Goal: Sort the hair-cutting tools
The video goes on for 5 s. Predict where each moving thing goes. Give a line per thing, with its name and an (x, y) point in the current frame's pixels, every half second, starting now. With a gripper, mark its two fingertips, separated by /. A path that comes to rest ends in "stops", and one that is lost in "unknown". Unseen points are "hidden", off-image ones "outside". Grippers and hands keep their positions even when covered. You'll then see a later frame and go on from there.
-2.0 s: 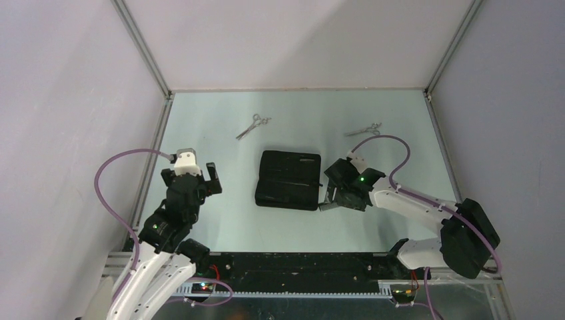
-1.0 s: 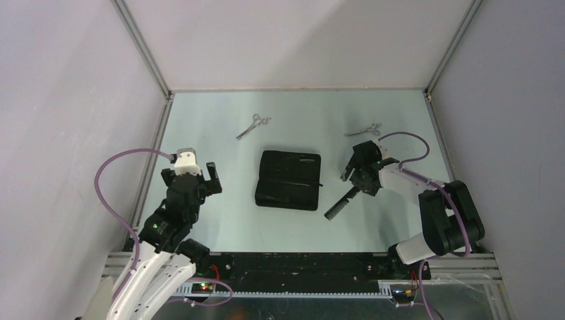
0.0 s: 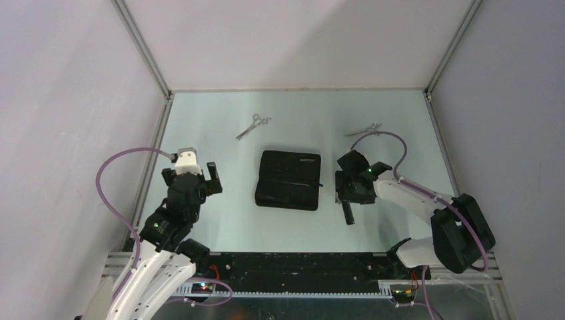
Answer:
black comb: (345, 198) (345, 198) (345, 198) (345, 198) (345, 198) (345, 198) (355, 201) (367, 204) (366, 201) (357, 197) (344, 205)
robot's left gripper: (186, 176)/(214, 172) (186, 177)/(214, 173) (187, 177)/(215, 173) (187, 177)/(215, 173) (187, 177)/(215, 173) (189, 177)/(217, 174) (238, 180)/(259, 176) (234, 174)/(257, 170) (220, 177)/(244, 174) (216, 178)/(240, 176) (216, 180)/(240, 178)
robot's right gripper: (340, 201)/(360, 202) (343, 218)/(360, 217) (344, 223)/(356, 222) (344, 223)/(354, 222) (346, 225)/(352, 224) (345, 223)/(351, 223) (344, 223)/(346, 223) (353, 206)/(375, 211) (370, 193)/(391, 204) (358, 192)/(375, 197) (338, 200)/(351, 198)

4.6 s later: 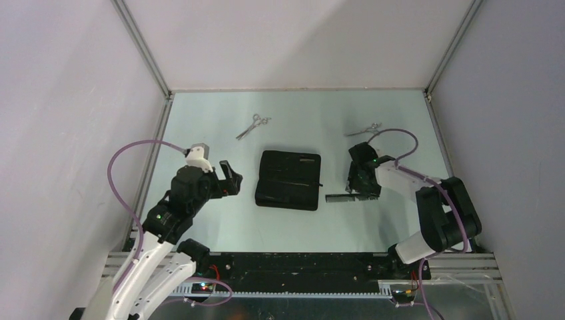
black comb: (352, 197) (342, 207) (334, 215) (333, 213) (332, 211) (331, 198) (333, 195) (335, 199) stops
robot's left gripper: (216, 179)/(240, 176) (216, 180)/(240, 178) (224, 184)/(247, 181) (228, 188)/(249, 184) (232, 192)/(252, 187) (230, 191)/(250, 184) (240, 184)/(260, 177) (255, 177)/(273, 172) (244, 175)/(264, 170) (213, 169)/(237, 167) (195, 164)/(220, 161)
robot's right gripper: (352, 192)/(368, 195) (336, 203)/(349, 200) (332, 206)/(352, 200) (336, 207)/(359, 210) (339, 200)/(355, 204) (333, 191)/(345, 192) (339, 187)/(351, 189) (343, 202)/(359, 205) (325, 201)/(336, 200) (313, 193)/(320, 192) (306, 176)/(306, 176)

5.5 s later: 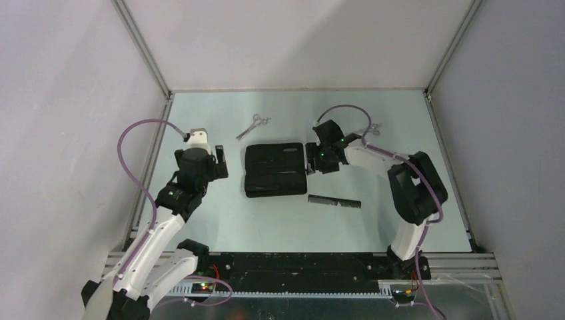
robot's left gripper: (195, 165)/(221, 162) (196, 165)/(221, 162) (196, 165)/(221, 162) (196, 165)/(221, 162) (196, 164)/(221, 162) (196, 164)/(221, 162) (196, 164)/(222, 162) (197, 164)/(222, 162) (197, 164)/(223, 162) (219, 168)/(243, 165) (263, 171)/(285, 168)
robot's right gripper: (309, 173)/(323, 172) (337, 196)/(354, 196) (336, 211)/(352, 211) (333, 211)/(353, 208) (327, 205)/(347, 198) (328, 213)/(343, 206) (333, 234)/(342, 230) (331, 236)/(343, 233) (327, 229)/(340, 226) stops

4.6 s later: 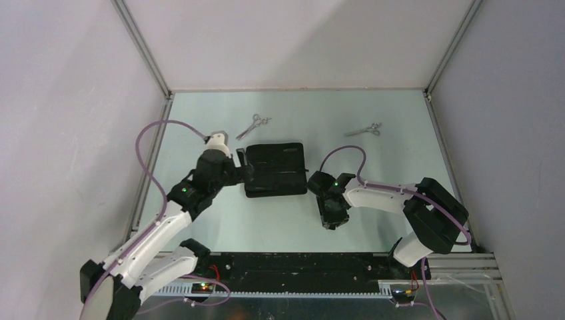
black comb: hidden hidden hidden (328, 216) (328, 216) (328, 215) (328, 216) (326, 217) (317, 220) (309, 222) (310, 222)
robot's left gripper: (229, 170)/(252, 167) (269, 171)/(291, 168) (278, 176)/(299, 172) (256, 166)/(278, 161) (238, 176)/(261, 171) (228, 180)/(250, 172) (226, 183)/(248, 175) (234, 183)/(255, 176) (241, 183)/(262, 175) (251, 182)/(273, 179) (280, 187)/(302, 190)
robot's right gripper: (328, 226)/(337, 224) (331, 226)/(336, 225) (333, 231)/(336, 230) (333, 217)/(345, 214) (313, 199)/(325, 191) (302, 207)/(310, 197) (302, 208)/(308, 201) (303, 206)/(306, 201) (302, 195)/(302, 194) (312, 198)/(324, 192) (329, 191)/(352, 191)

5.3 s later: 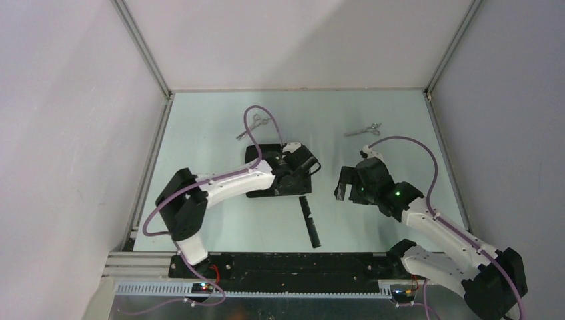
black comb: (310, 222) (310, 222) (309, 222) (309, 222) hidden hidden hidden hidden (323, 208) (320, 205) (317, 202)
robot's left gripper: (288, 192)/(307, 191) (298, 195)/(310, 193) (301, 198)/(305, 197) (300, 199)/(302, 198) (305, 198)/(307, 197) (306, 198)/(308, 197) (307, 198)/(308, 197) (307, 198)/(311, 195) (293, 190)/(311, 178) (290, 181)/(306, 168) (301, 178)/(312, 172)
robot's right gripper: (336, 192)/(359, 195) (336, 194)/(359, 197) (335, 201)/(356, 201) (315, 234)/(333, 222) (312, 245)/(329, 231) (323, 241)/(333, 234) (325, 241)/(333, 238) (327, 241)/(333, 238) (331, 236)/(336, 234) (330, 229)/(335, 226) (326, 225)/(331, 221)

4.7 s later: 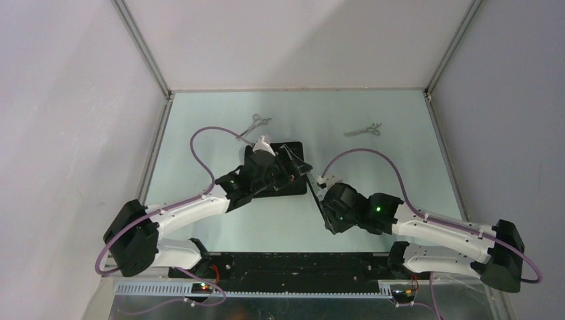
black comb: (318, 202) (317, 202) (320, 196) (323, 185) (324, 177) (328, 167) (325, 165) (321, 169) (314, 171) (295, 176) (284, 179)
robot's left gripper: (295, 176)/(310, 167) (308, 175)/(308, 175) (285, 168)/(285, 168) (273, 156)/(273, 156) (273, 151)/(273, 151) (265, 158)/(265, 148) (239, 161)/(253, 152) (242, 174)/(252, 170) (246, 177)/(251, 175) stops
robot's right gripper: (328, 225)/(333, 222) (325, 223)/(330, 220) (315, 192)/(337, 183) (313, 177)/(327, 178) (310, 174)/(314, 174) (325, 164)/(325, 164) (323, 164)/(323, 164) (320, 172)/(320, 172) (314, 173)/(314, 173) (298, 177)/(298, 177) (287, 180)/(292, 181)

